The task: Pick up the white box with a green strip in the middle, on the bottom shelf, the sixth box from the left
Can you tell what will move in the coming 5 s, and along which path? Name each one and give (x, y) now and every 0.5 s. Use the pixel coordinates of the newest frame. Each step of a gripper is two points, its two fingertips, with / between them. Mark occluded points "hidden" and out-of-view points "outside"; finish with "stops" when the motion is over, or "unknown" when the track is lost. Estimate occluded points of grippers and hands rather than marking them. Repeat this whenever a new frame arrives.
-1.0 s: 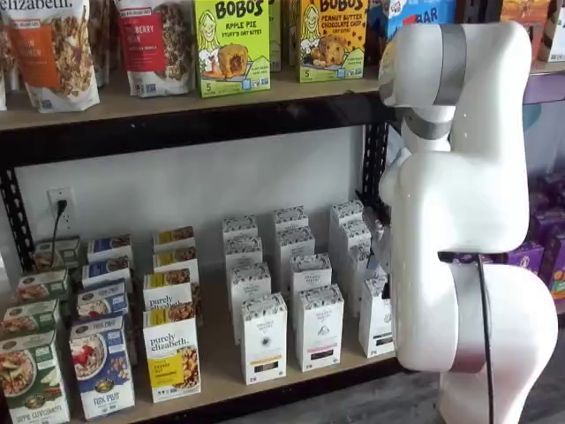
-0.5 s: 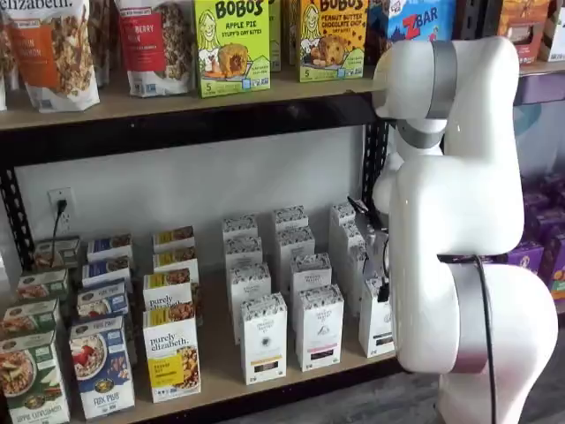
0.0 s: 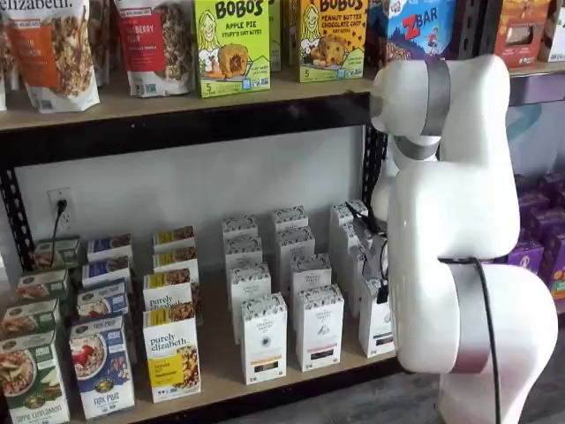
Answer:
robot gripper: (380, 303)/(411, 296) (382, 306)/(411, 299) (384, 311)/(411, 304) (383, 313)/(411, 306) (382, 310)/(409, 303) (383, 310)/(408, 304) (383, 311)/(407, 305) (383, 311)/(407, 305) (385, 317)/(409, 310) stops

